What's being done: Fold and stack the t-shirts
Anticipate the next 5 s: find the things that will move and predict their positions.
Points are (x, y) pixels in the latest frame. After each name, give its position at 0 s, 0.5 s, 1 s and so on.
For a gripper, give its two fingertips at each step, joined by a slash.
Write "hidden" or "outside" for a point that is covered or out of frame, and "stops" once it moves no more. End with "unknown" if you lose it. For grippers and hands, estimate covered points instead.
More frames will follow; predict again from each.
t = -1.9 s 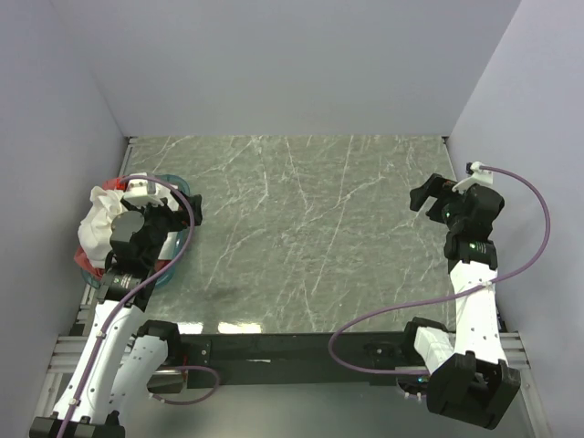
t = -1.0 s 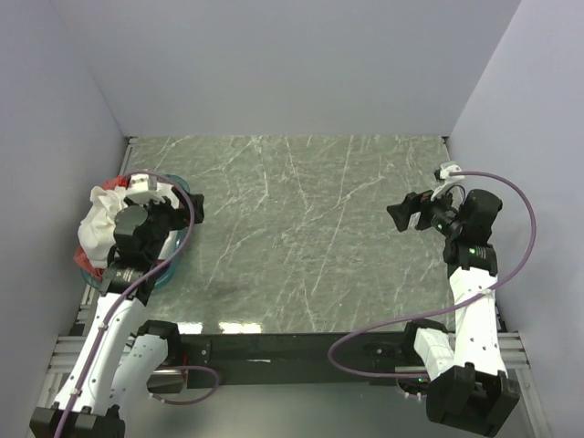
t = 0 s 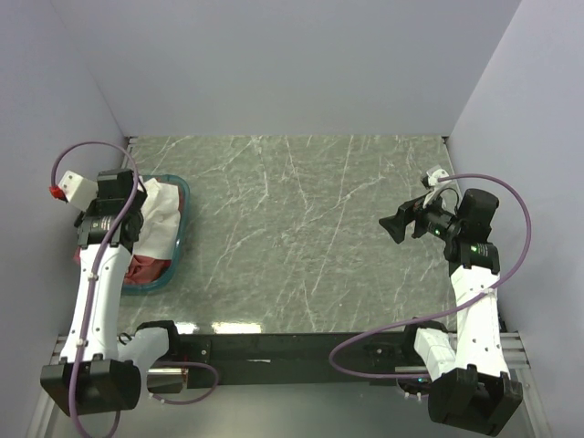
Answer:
white Coca-Cola t-shirt: (132, 222) (134, 215) (144, 199) (203, 158) (292, 184) (320, 203) (309, 233) (304, 241) stops
robot's left gripper: (114, 224)/(128, 198) (109, 209)/(109, 209) (127, 131)/(127, 131) (198, 54)/(198, 54) (322, 69)/(322, 69) (326, 112)/(326, 112) (282, 180)/(307, 188) (224, 208)/(254, 221) (229, 222)/(254, 243) (237, 225)/(260, 249) (268, 247)/(283, 271)
robot's right gripper: (380, 219)/(403, 204) (380, 219)/(403, 204) (380, 219)/(403, 204) (380, 218)/(403, 204) (383, 217)/(407, 203) (388, 213)/(414, 202) (386, 214)/(411, 201) (353, 253)/(362, 224) (352, 249)/(358, 224) (348, 246)/(353, 230) (351, 230)/(351, 230)

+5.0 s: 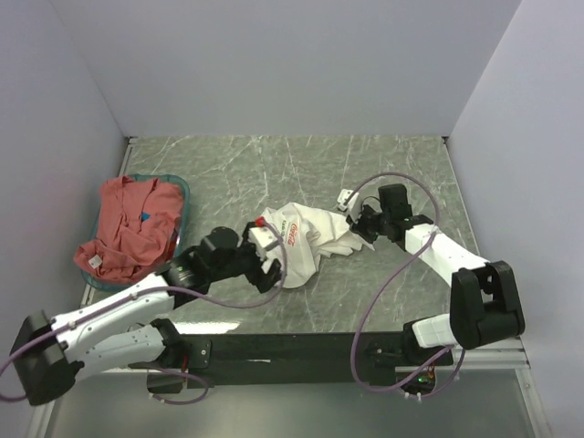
white Coca-Cola t-shirt: (304, 241) (307, 241) (307, 241) (313, 235) (324, 211) (389, 215) (351, 241) (303, 263) stops
robot's left gripper: (270, 249)/(286, 273) (288, 240)/(310, 253) (301, 228)/(318, 232) (304, 229)/(304, 229) (277, 172)/(277, 172) (299, 176)/(299, 176) (278, 197)/(278, 197) (204, 233)/(215, 225) (188, 179)/(215, 170) (177, 214)/(209, 213) (176, 215)/(208, 214)
robot's right gripper: (351, 229)/(351, 229) (354, 217)/(354, 217) (354, 216)/(354, 216) (358, 214)/(358, 214) (410, 151)/(410, 151) (535, 88)/(535, 88) (389, 45)/(389, 45) (293, 156)/(304, 147) (361, 197)/(374, 183) (373, 261)/(383, 250) (376, 265)/(385, 256)

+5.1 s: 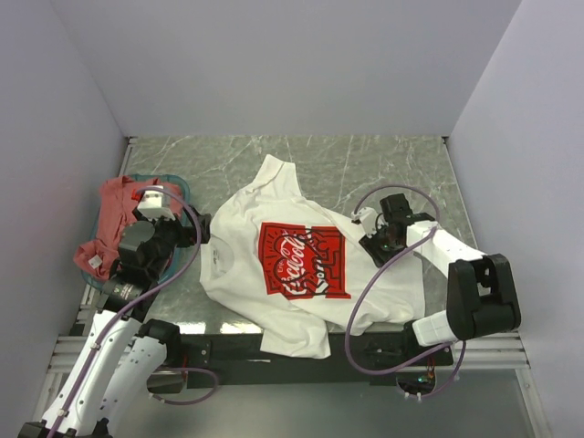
white Coca-Cola t-shirt: (303, 263) (303, 263) (306, 262) (310, 256) (317, 246) (317, 246) (317, 246) (317, 246) (317, 246) (313, 249) (312, 253)
robot's left gripper: (176, 215)/(208, 214) (177, 215)/(209, 214) (177, 215)/(209, 214) (176, 215)/(208, 214) (178, 215)/(210, 215) (226, 252)/(245, 247) (240, 314)/(261, 303) (244, 308)/(256, 301) (245, 300)/(245, 300) (232, 301)/(232, 301) (230, 301)/(230, 301)
robot's right gripper: (377, 265)/(384, 257) (379, 266)/(382, 262) (381, 264)/(381, 264) (406, 158)/(412, 155) (381, 210)/(396, 195) (380, 279)/(386, 259) (393, 282)/(402, 263) (405, 294)/(409, 274) (409, 298)/(409, 279) (410, 289)/(410, 287) (431, 296)/(431, 285)

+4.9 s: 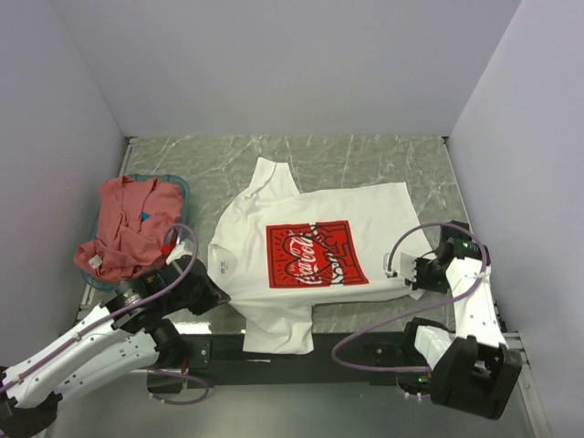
robot's left gripper: (228, 297)/(228, 297) (227, 285)/(249, 281) (242, 172)/(265, 172) (265, 165)/(272, 167) (273, 169)/(281, 171) (270, 169)/(274, 171) (272, 166)/(272, 166) (252, 150)/(252, 150) (248, 149)/(248, 149) stops
robot's right gripper: (427, 287)/(427, 285) (420, 265)/(426, 248) (393, 206)/(405, 200) (390, 199)/(403, 196) (390, 198)/(403, 195) (390, 198)/(402, 195) (390, 198)/(403, 195) (396, 180)/(409, 178) (398, 184)/(411, 184) (398, 183)/(410, 184) (397, 189)/(408, 190)

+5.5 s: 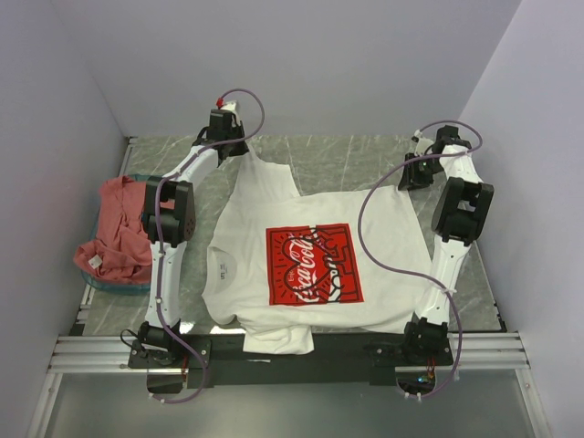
white Coca-Cola t-shirt: (315, 257) (317, 226) (319, 190) (315, 148) (314, 186) (313, 225) (308, 256) (307, 232) (307, 224) stops
robot's left gripper: (247, 148)/(247, 148) (246, 148)/(246, 148) (227, 116)/(227, 116) (140, 25)/(140, 25) outside (143, 49)/(143, 49) (227, 134)/(227, 134) (230, 110)/(230, 110) (232, 126)/(232, 126) (229, 122)/(229, 122) (229, 131)/(229, 131)
robot's right gripper: (398, 189)/(404, 190) (401, 194)/(401, 194) (424, 161)/(424, 161) (513, 77)/(513, 77) outside (495, 104)/(495, 104) (404, 160)/(404, 160) (400, 138)/(400, 138) (398, 142)/(398, 142) stops

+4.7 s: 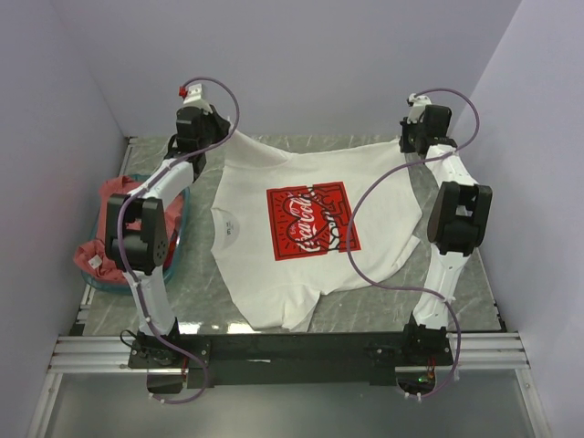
robot's left gripper: (229, 123)/(229, 123) (229, 133)/(229, 133) (228, 133)/(228, 133) (228, 135)/(228, 135) (230, 139)/(230, 139) (234, 139)/(234, 139) (235, 141)/(235, 141) (236, 147)/(236, 147) (236, 150)/(236, 150) (239, 155)/(239, 155) (241, 158)/(241, 158)
robot's right gripper: (400, 143)/(400, 143) (401, 146)/(401, 146) (403, 145)/(403, 145) (403, 146)/(403, 146) (404, 146)/(404, 146) (404, 149)/(404, 149) (403, 149)/(403, 149) (402, 155)/(402, 155) (401, 161)/(401, 161) stops

